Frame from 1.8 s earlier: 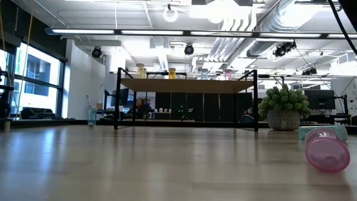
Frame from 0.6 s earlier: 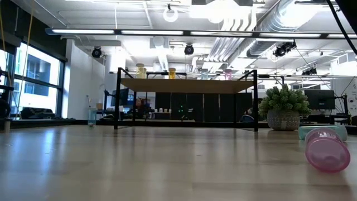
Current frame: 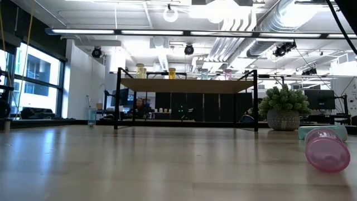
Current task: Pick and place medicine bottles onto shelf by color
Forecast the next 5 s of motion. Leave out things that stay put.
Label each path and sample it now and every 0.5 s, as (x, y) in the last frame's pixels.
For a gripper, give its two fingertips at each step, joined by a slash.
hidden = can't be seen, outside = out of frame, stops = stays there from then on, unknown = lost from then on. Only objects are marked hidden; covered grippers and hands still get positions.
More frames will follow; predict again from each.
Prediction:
robot's right gripper: outside outside outside outside outside outside outside outside outside outside outside/(165, 5)

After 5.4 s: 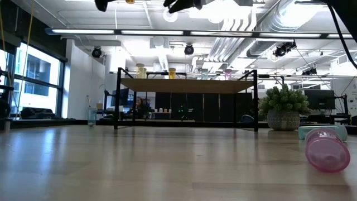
orange medicine bottle: (130, 0) (130, 1) (128, 2) (124, 8) (123, 12) (122, 12) (123, 11) (122, 12) (122, 13) (125, 13) (138, 15)
robot's left gripper: outside outside (134, 3)/outside (130, 13)/(131, 9) (127, 19)/(128, 16) (127, 19)/(128, 15) (127, 18)/(128, 14) (127, 19)/(127, 16) (127, 20)/(127, 16) (127, 22)/(128, 14) (127, 19)/(128, 9)
robot's right gripper: (164, 5)/(169, 12) outside outside outside outside outside outside/(122, 8) outside/(121, 6) outside/(122, 6) (121, 2)/(123, 8) (135, 5)/(137, 11)

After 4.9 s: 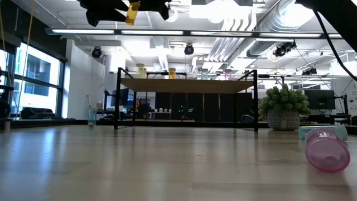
orange medicine bottle: (132, 13) (160, 24) (164, 37) (169, 49) (173, 59) (172, 60) (171, 59) (171, 62) (170, 68) (170, 71) (171, 71)
robot's left gripper: (127, 20)/(128, 11) (128, 19)/(130, 10) (128, 19)/(130, 11) (127, 22)/(131, 15) (126, 24)/(131, 18) stops
robot's right gripper: (131, 2)/(133, 8) (157, 16)/(159, 20) (164, 54)/(167, 57) (169, 38)/(172, 41) (170, 50)/(173, 53) (169, 47)/(172, 49) (169, 59)/(172, 60) (168, 54)/(171, 56) (167, 60)/(169, 62) (167, 64)/(169, 66) (166, 64)/(170, 66)

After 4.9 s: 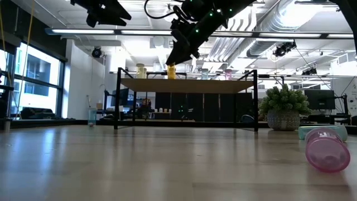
robot's left gripper: (127, 25)/(131, 20) (126, 25)/(131, 20) (126, 25)/(131, 20) (126, 25)/(131, 20) (119, 19)/(123, 13) (94, 36)/(99, 30) (93, 78)/(99, 74) (80, 99)/(87, 98) (81, 104)/(90, 103) (79, 121)/(89, 120) (85, 123)/(92, 125)
robot's right gripper: (167, 64)/(169, 65) (167, 64)/(170, 66) (167, 63)/(170, 65) (165, 60)/(168, 62) (163, 36)/(166, 40) (162, 32)/(165, 35) stops

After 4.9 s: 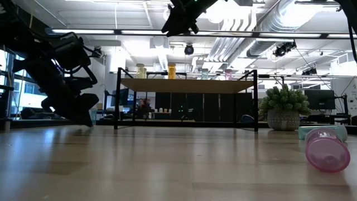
light blue medicine bottle: (92, 117) (92, 117) (93, 117) (94, 117) (94, 117) hidden (94, 83) hidden hidden (103, 12) (106, 14)
robot's left gripper: (82, 124)/(90, 125) (86, 123)/(93, 126) (90, 123)/(99, 125) (92, 125)/(98, 126) (93, 125)/(97, 126) (98, 116)/(102, 117) (96, 100)/(100, 101) (96, 77)/(100, 78) (100, 49)/(103, 49) (113, 28)/(113, 24) (114, 26)/(113, 20)
robot's right gripper: (162, 32)/(166, 36) (163, 33)/(167, 37) (163, 33)/(167, 37) (163, 33)/(167, 37) (165, 35)/(169, 38) (165, 35)/(169, 39) (165, 35)/(169, 39) (165, 36)/(169, 39) (165, 35)/(169, 39) (156, 23)/(160, 28) outside/(144, 2)

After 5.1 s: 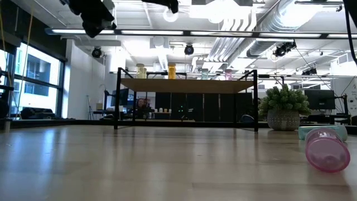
light blue medicine bottle: (107, 14) (99, 23) (98, 23) (106, 15) (113, 11) (115, 11) (124, 11) (132, 11) (156, 5) hidden (209, 30)
robot's left gripper: (114, 27)/(113, 21) (105, 41)/(102, 35) (100, 41)/(95, 35) (111, 33)/(107, 27) (121, 25)/(117, 18) (121, 25)/(117, 18) (122, 26)/(117, 17) (126, 27)/(119, 14) (129, 26)/(125, 17) (131, 33)/(130, 25) (134, 33)/(135, 27)
robot's right gripper: outside outside outside/(123, 9) outside/(116, 12) outside/(115, 10) outside/(113, 6) outside/(113, 6) (123, 1)/(127, 10) outside outside (200, 33)/(204, 36)

